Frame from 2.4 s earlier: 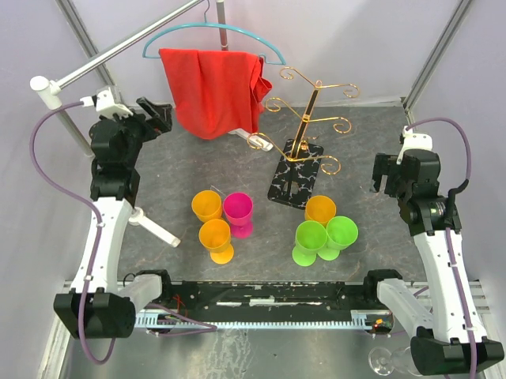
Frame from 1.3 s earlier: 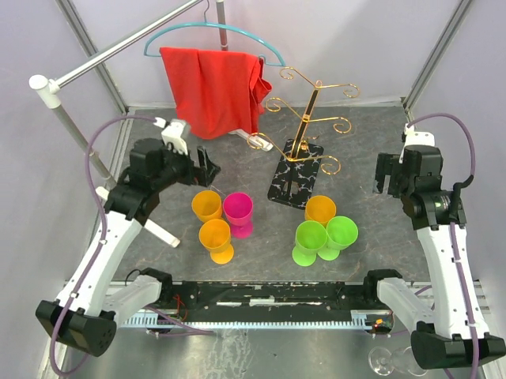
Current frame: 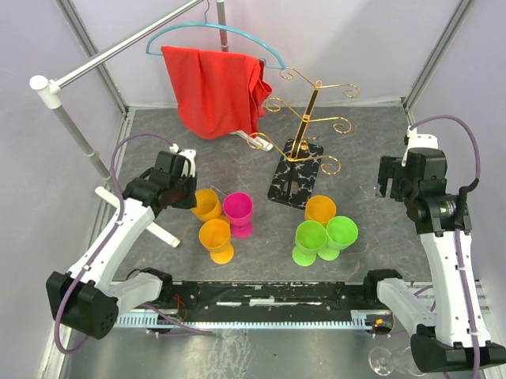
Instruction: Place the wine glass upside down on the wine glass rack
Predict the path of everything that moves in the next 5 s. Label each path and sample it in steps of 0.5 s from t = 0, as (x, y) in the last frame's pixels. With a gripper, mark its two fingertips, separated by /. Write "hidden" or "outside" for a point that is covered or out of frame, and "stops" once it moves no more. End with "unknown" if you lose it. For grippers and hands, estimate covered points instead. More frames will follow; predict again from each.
orange plastic wine glass: (209, 208) (202, 143) (202, 118) (225, 120) (252, 126) (263, 128) (263, 125) (262, 123) (266, 118) (281, 111) (343, 111)
robot's left gripper: (195, 203)/(195, 203) (179, 134)/(179, 134) (176, 113)/(176, 113) (203, 109)/(203, 109) (235, 123)/(235, 123) (238, 129)/(238, 129) (241, 129)/(241, 129) (243, 129)/(243, 129) (239, 130)/(244, 131) (228, 139)/(254, 153) (228, 136)/(255, 153)
robot's right gripper: (385, 184)/(418, 187) (372, 174)/(402, 177) (345, 148)/(365, 154) (323, 119)/(333, 129) (296, 98)/(303, 109) (291, 98)/(295, 108) (269, 106)/(274, 116) (266, 105)/(268, 110) (268, 101)/(268, 101) (279, 87)/(279, 87) (365, 85)/(365, 85)

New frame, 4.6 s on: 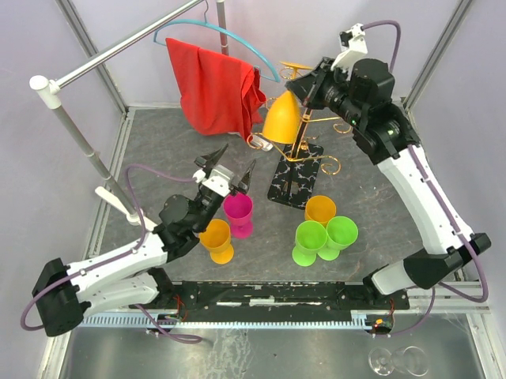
orange plastic wine glass: (285, 109) (358, 114) (374, 132) (362, 131) (349, 122) (339, 120) (335, 114) (332, 110) (347, 110) (347, 116) (348, 116)
robot's left gripper: (230, 144)/(256, 159) (224, 134)/(252, 150) (213, 136)/(241, 149) (212, 136)/(240, 149) (208, 137)/(236, 148) (207, 136)/(234, 146) (206, 137)/(233, 147) (208, 137)/(235, 148) (209, 138)/(236, 148) (209, 139)/(236, 149) (206, 142)/(234, 151)
robot's right gripper: (292, 83)/(292, 83) (379, 87)/(379, 87) (380, 119)/(380, 119) (370, 113)/(370, 113) (355, 108)/(355, 108) (344, 106)/(344, 106) (338, 101)/(338, 101) (338, 96)/(338, 96) (354, 96)/(354, 96) (349, 103)/(349, 103) (349, 113)/(363, 111)

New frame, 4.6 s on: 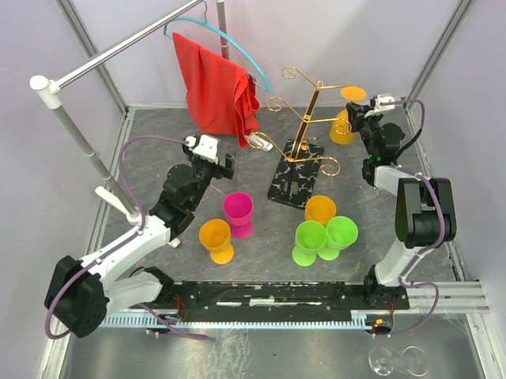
pink plastic wine glass: (239, 214) (239, 214) (239, 214) (239, 214) (239, 214) (235, 204) (203, 134) (232, 127) (246, 129) (255, 128) (259, 130)
robot's left gripper: (208, 140)/(234, 150) (206, 144)/(234, 153) (203, 137)/(232, 147) (203, 176)/(230, 184) (213, 195)/(234, 202) (223, 197)/(223, 197) (176, 125)/(176, 125) (212, 123)/(212, 123) (230, 125)/(230, 125) (233, 132)/(233, 132) (240, 134)/(240, 134)
robot's right gripper: (349, 104)/(349, 104) (351, 118)/(367, 116) (376, 140)/(400, 144) (371, 162)/(397, 168) (368, 171)/(394, 176) (368, 173)/(392, 177) (357, 165)/(378, 168) (339, 133)/(350, 139) (296, 122)/(303, 130) (288, 107)/(292, 115) (270, 109)/(274, 117)

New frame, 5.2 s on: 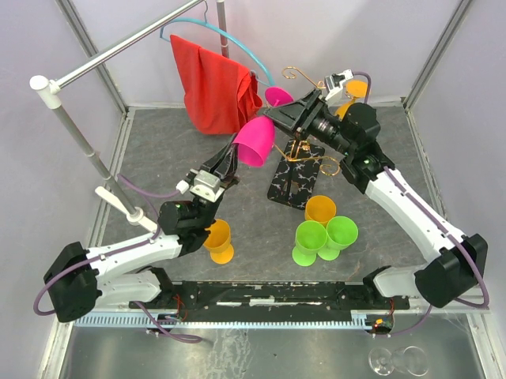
orange plastic wine glass: (349, 111) (349, 111) (349, 111) (349, 111) (349, 111) (349, 111) (349, 111) (349, 111) (350, 110) (355, 108) (359, 105)
pink plastic wine glass: (260, 131) (258, 127) (260, 124) (291, 137) (323, 149) (352, 161) (343, 159) (335, 155) (330, 149) (335, 146) (340, 142)
gold wine glass rack with black base: (301, 146) (301, 146) (301, 146) (301, 146) (301, 146) (301, 146) (301, 146) (301, 146) (302, 146) (307, 145) (311, 144)
robot's left gripper: (240, 134)/(240, 134) (238, 135)/(238, 135) (227, 140)/(247, 151) (220, 156)/(244, 170) (220, 158)/(244, 173) stops
robot's right gripper: (265, 112)/(269, 118) (264, 108)/(264, 108) (270, 100)/(270, 100) (338, 89)/(338, 89) (377, 133)/(377, 133) (354, 145)/(354, 145) (341, 145)/(341, 145) (337, 143)/(337, 143) (331, 136)/(331, 136) (329, 130)/(329, 130) (342, 128)/(342, 128)

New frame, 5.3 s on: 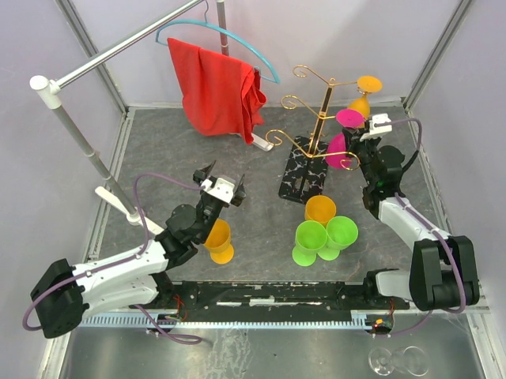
pink plastic wine glass: (343, 141) (345, 139) (352, 138) (356, 143) (357, 144) (357, 137) stops
robot's left gripper: (218, 161)/(244, 174) (219, 161)/(245, 174) (217, 160)/(244, 173) (218, 160)/(244, 173) (224, 160)/(250, 175) (221, 161)/(248, 177) (204, 171)/(234, 181) (190, 205)/(219, 213) (189, 222)/(213, 228) (197, 225)/(214, 230) (209, 232)/(209, 232)
robot's right gripper: (348, 128)/(348, 128) (351, 127)/(351, 127) (359, 125)/(359, 125) (361, 134)/(361, 134) (358, 139)/(364, 138) (368, 156)/(381, 156) (386, 167)/(401, 171) (388, 166)/(404, 172) (386, 159)/(403, 164) stops

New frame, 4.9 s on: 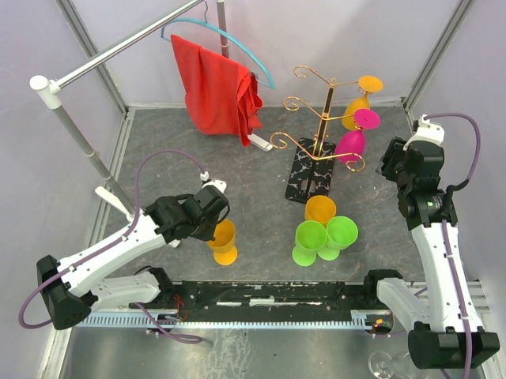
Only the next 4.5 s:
orange plastic wine glass: (221, 240) (225, 235) (228, 210) (231, 181) (255, 149) (281, 130) (281, 126) (281, 122) (280, 119) (297, 115)
robot's left gripper: (207, 232)/(208, 232) (211, 227)/(211, 227) (213, 205)/(213, 205) (209, 173)/(209, 173) (238, 139)/(238, 139) (257, 123)/(257, 123) (261, 118)/(261, 118) (261, 122)/(261, 122) (260, 123)/(260, 123) (250, 134)/(271, 149)
robot's right gripper: (385, 158)/(402, 163) (379, 158)/(395, 162) (366, 154)/(382, 158) (352, 144)/(365, 148) (341, 121)/(348, 125) (321, 106)/(324, 112) (299, 106)/(302, 112) (290, 102)/(293, 108) (289, 101)/(289, 101) (300, 94)/(300, 94)

